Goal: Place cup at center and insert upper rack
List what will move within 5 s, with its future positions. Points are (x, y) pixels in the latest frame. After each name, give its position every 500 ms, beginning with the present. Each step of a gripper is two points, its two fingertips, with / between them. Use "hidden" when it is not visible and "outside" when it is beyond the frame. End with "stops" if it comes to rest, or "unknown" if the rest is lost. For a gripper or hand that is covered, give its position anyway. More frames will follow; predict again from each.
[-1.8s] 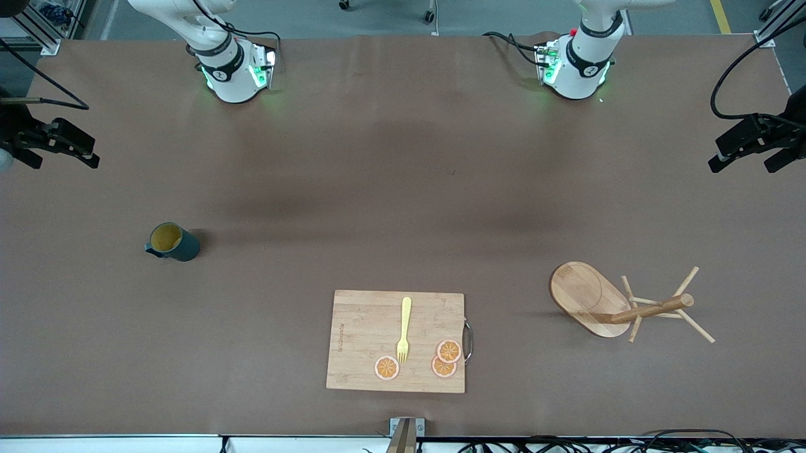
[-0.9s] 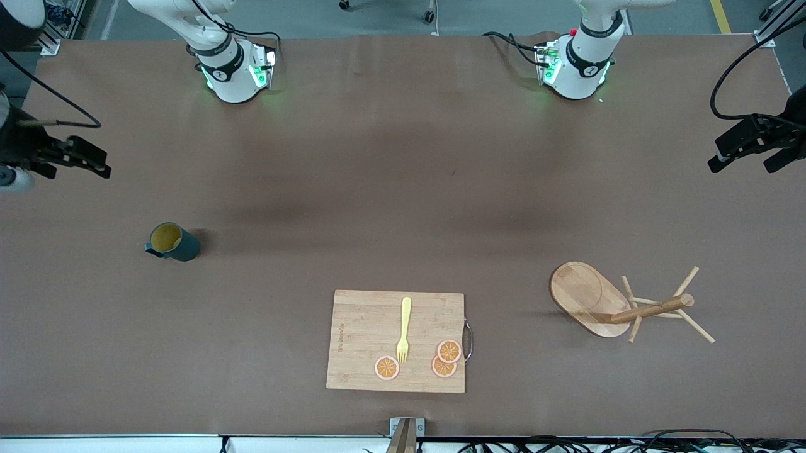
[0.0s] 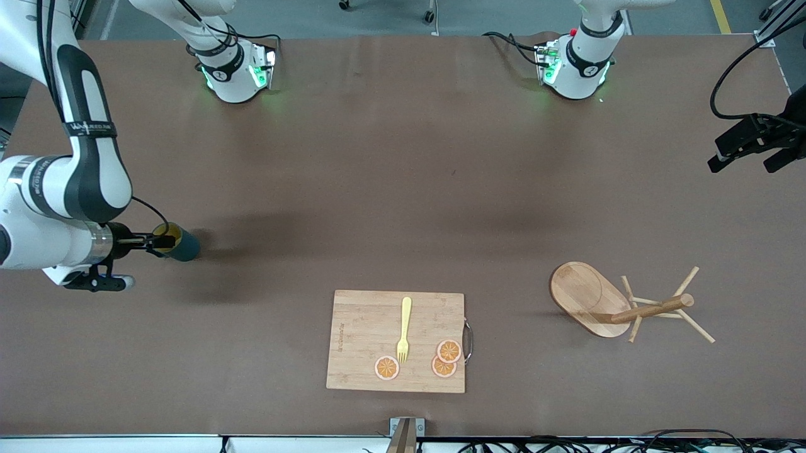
teal mug with yellow interior: (174, 242) (174, 242) (174, 242) (174, 242) (175, 242) (177, 243) (177, 243) (177, 244) (185, 238) (260, 217) (371, 191)
robot's right gripper: (135, 239)/(171, 241) (144, 244)/(180, 245) (155, 246)/(189, 247) (163, 242)/(193, 243) (170, 238)/(194, 239) (173, 236)/(193, 237) (179, 235)/(188, 236) (180, 235)/(182, 235) (185, 236)/(187, 236) (267, 215)/(269, 215) (385, 178)/(387, 178)

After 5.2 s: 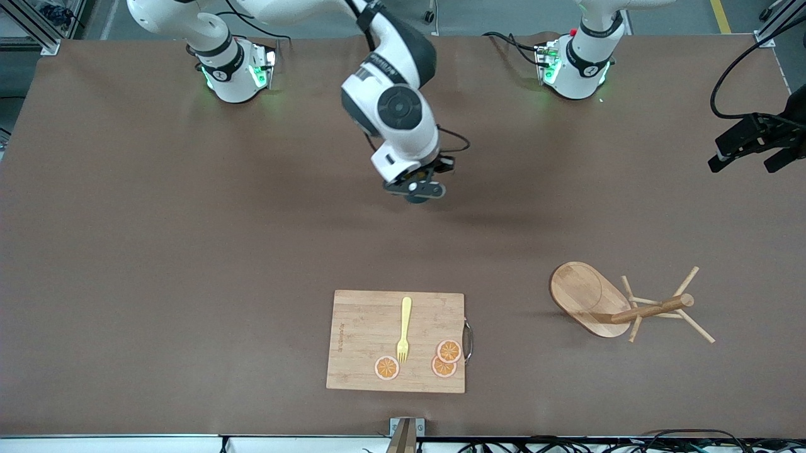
teal mug with yellow interior: (418, 180) (438, 175) stops
robot's left gripper: (713, 168)/(765, 168) (713, 168)/(765, 168) (713, 168)/(765, 168) (714, 168)/(765, 168) (713, 168)/(765, 168) (707, 165)/(759, 167) (615, 139)/(668, 143) (477, 103)/(528, 106) (401, 103)/(446, 95) (373, 134)/(408, 121) (373, 162)/(403, 148)
robot's right gripper: (427, 171)/(429, 171) (451, 165)/(452, 165) (455, 169)/(457, 170) (442, 179)/(458, 182) (431, 161)/(465, 167) (379, 161)/(417, 173) (261, 207)/(300, 225) (154, 244)/(197, 255) (75, 267)/(122, 268) (35, 236)/(89, 232) (43, 206)/(95, 204)

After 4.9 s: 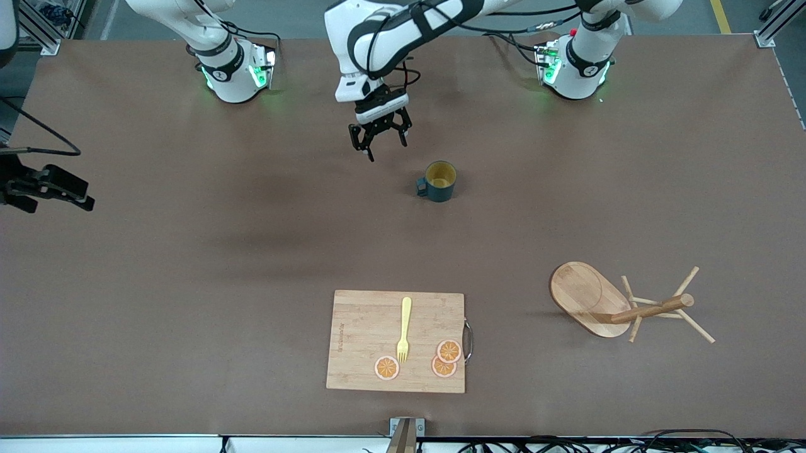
robot's left gripper: (373, 159)/(403, 145) (383, 176)/(411, 163) (381, 179)/(410, 168) (383, 184)/(413, 173) (388, 187)/(417, 176) (392, 191)/(421, 181) (396, 197)/(423, 186) (400, 200)/(425, 190) (407, 203)/(423, 197) (414, 204)/(416, 203) (407, 205)/(409, 204)
robot's right gripper: (37, 208)/(90, 206) (48, 184)/(98, 182) (49, 179)/(99, 177) (53, 179)/(103, 177) stops

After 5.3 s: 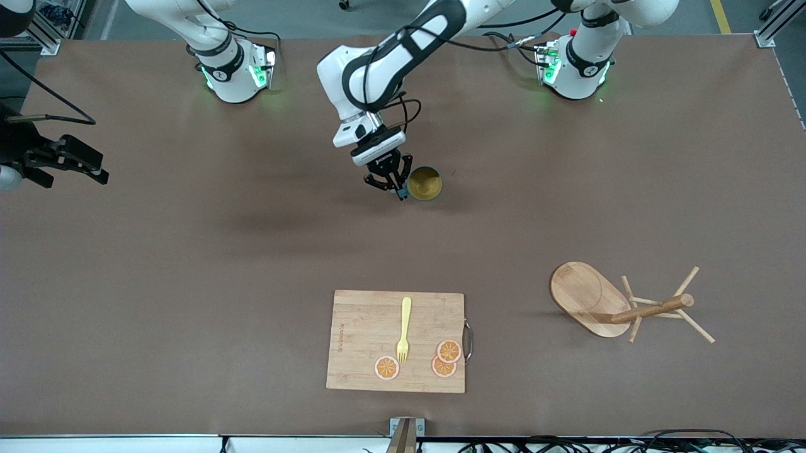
teal mug with yellow interior: (422, 184) (447, 190) hidden (500, 206) (539, 226) (568, 247) (592, 265) (604, 272) (615, 281) (618, 290) (620, 302)
robot's left gripper: (402, 198)/(404, 197) (417, 200)/(419, 199) (448, 221)/(449, 220) (479, 230)/(480, 228) (524, 256)/(525, 253) (561, 287)/(560, 285) (595, 300)/(594, 298) (599, 305)/(599, 302) (618, 315)/(617, 313) (621, 323)/(620, 321) (627, 338)/(626, 335)
robot's right gripper: (53, 183)/(104, 179) (43, 182)/(95, 179) (44, 184)/(96, 181) (50, 187)/(101, 183) (44, 187)/(96, 184) (40, 186)/(92, 184) (35, 186)/(87, 184) (43, 182)/(96, 179) (46, 172)/(98, 169) stops

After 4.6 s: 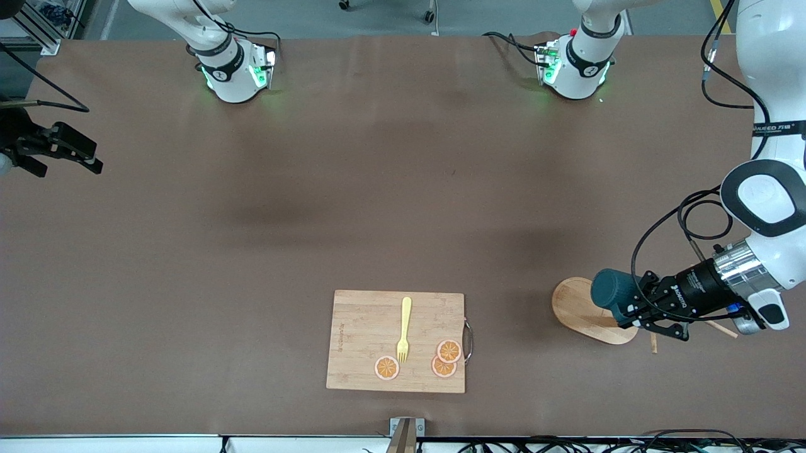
teal mug with yellow interior: (618, 292) (621, 305) (633, 312) (643, 322) stops
robot's left gripper: (622, 326)/(621, 324) (629, 340)/(628, 338) (644, 347)/(642, 344) (669, 354)/(661, 343) (723, 370)/(685, 326) (738, 284)/(719, 241) (710, 217)/(731, 195) (685, 195)/(732, 190) (678, 181)/(729, 183) (674, 174)/(727, 177) (682, 175)/(735, 178)

